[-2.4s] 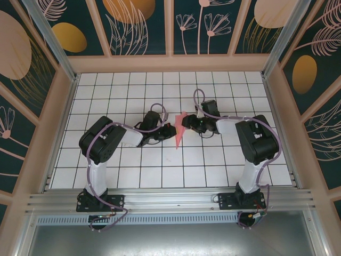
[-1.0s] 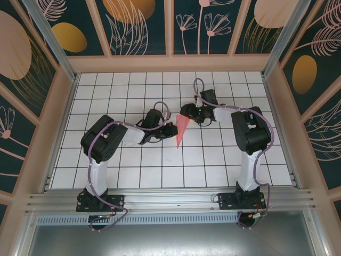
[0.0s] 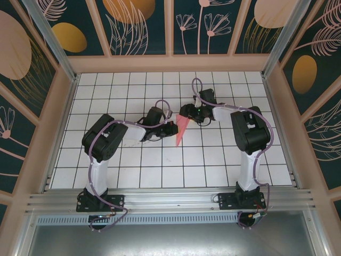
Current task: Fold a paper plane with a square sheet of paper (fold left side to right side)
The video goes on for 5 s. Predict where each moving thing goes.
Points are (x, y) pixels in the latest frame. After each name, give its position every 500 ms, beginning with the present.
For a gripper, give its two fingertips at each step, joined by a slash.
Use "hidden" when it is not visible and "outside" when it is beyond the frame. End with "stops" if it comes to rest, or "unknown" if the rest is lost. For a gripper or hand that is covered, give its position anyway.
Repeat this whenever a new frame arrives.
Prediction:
robot's left gripper: (178, 130)/(179, 130) (178, 130)/(179, 130) (179, 130)/(179, 130) (179, 130)/(179, 130) (176, 127)/(178, 126) (182, 131)/(184, 131) (183, 137)/(185, 137) (182, 139)/(183, 139) stops
robot's right gripper: (181, 114)/(189, 117) (185, 108)/(190, 110) (182, 119)/(182, 119) (184, 123)/(184, 123) (184, 124)/(184, 124) (184, 124)/(184, 124) (184, 124)/(184, 124) (185, 123)/(185, 123) (184, 125)/(184, 125) stops

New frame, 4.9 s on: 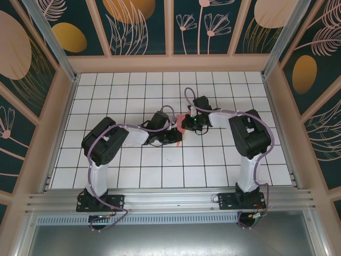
robot's right gripper: (183, 127)/(183, 127) (191, 118)/(191, 118) (195, 113)/(195, 113) (187, 115)/(187, 115) (188, 115)/(188, 115) (192, 112)/(192, 112) (188, 116)/(188, 116) (183, 124)/(183, 124) stops

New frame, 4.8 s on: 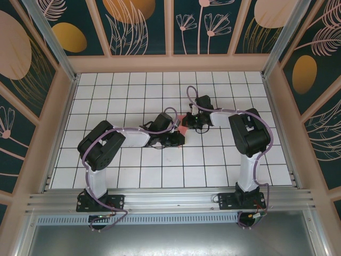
pink folded paper: (183, 126) (183, 126) (183, 126) (183, 126) (183, 126) (183, 127) (183, 129) (183, 130) (180, 132) (178, 135) (184, 137)
robot's left gripper: (183, 143)/(185, 142) (182, 145)/(184, 145) (182, 146)/(184, 146) (182, 150)/(183, 150) (184, 135)/(186, 134) (183, 143)/(184, 142) (180, 148)/(182, 148) (170, 127)/(176, 126) (157, 118)/(165, 116) (147, 110)/(156, 108) (145, 111)/(155, 109)
robot's right gripper: (183, 124)/(183, 124) (183, 125)/(183, 125) (183, 125)/(183, 125) (183, 125)/(183, 125) (183, 125)/(183, 125) (183, 125)/(183, 125) (183, 122)/(183, 122) (188, 106)/(196, 107) (186, 129)/(193, 131) (175, 125)/(175, 125) (193, 135)/(198, 136)

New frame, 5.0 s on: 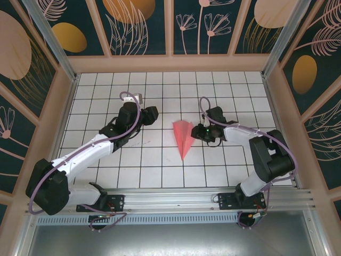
pink folded paper: (184, 137) (183, 137) (182, 137) (183, 119) (189, 105) (190, 104) stops
robot's left gripper: (145, 111)/(155, 109) (138, 111)/(152, 108) (136, 113)/(150, 110) (133, 112)/(147, 109) (130, 112)/(146, 110) (131, 114)/(148, 111) (132, 111)/(149, 108) (124, 107)/(141, 102) (93, 113)/(110, 104) (86, 124)/(105, 118) (92, 119)/(111, 117)
robot's right gripper: (193, 135)/(197, 136) (181, 137)/(190, 137) (179, 143)/(186, 143) (183, 130)/(183, 130) (191, 106)/(191, 106) (190, 109)/(192, 109) (189, 110)/(194, 110) (193, 100)/(206, 99) (229, 114)/(247, 120) stops

